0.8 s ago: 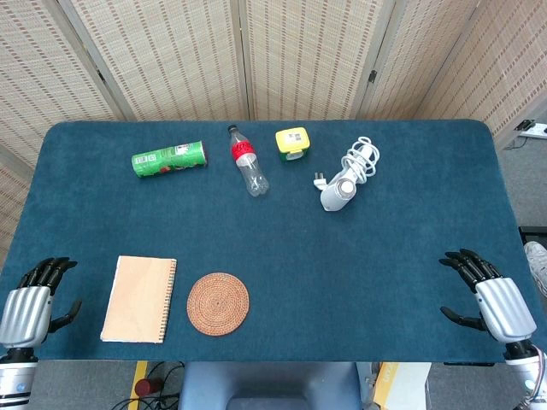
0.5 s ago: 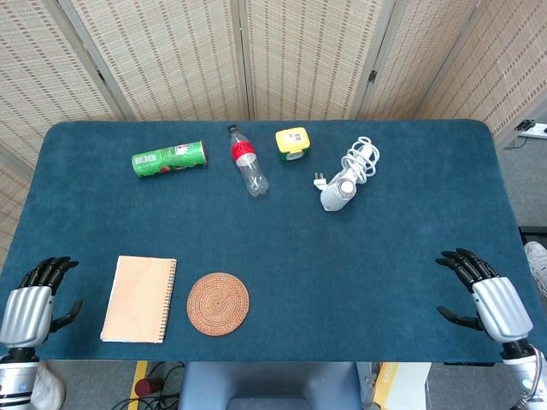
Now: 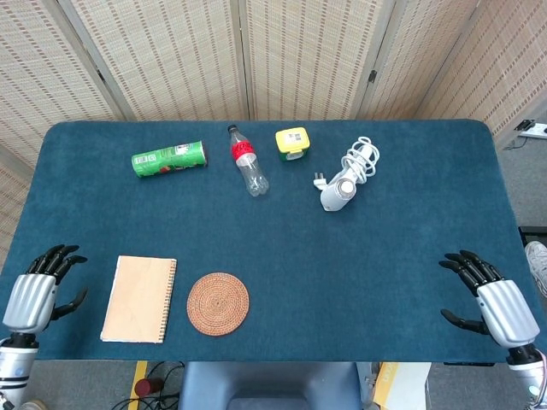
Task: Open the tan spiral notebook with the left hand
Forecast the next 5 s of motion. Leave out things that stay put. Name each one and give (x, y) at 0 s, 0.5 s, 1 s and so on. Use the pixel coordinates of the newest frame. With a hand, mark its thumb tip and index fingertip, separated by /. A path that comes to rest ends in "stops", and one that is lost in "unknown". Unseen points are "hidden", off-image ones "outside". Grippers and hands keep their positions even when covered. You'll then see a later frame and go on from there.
tan spiral notebook: (139, 299) (139, 299) (139, 299) (139, 299) (139, 299) (148, 298) (163, 295) (174, 290) (179, 294) (181, 297) (185, 298)
round woven coaster: (218, 304) (218, 304) (218, 304) (218, 304) (218, 304) (218, 304) (226, 302) (235, 302) (241, 302) stops
left robot hand: (86, 290)/(86, 260) (90, 288)/(97, 249) (98, 292)/(113, 255) (99, 297)/(114, 261) (104, 303)/(121, 267) (118, 304)/(135, 266) (131, 301)/(144, 262) (143, 297)/(161, 262) (159, 287)/(171, 277) (175, 280)/(182, 284) (204, 278)/(213, 284)

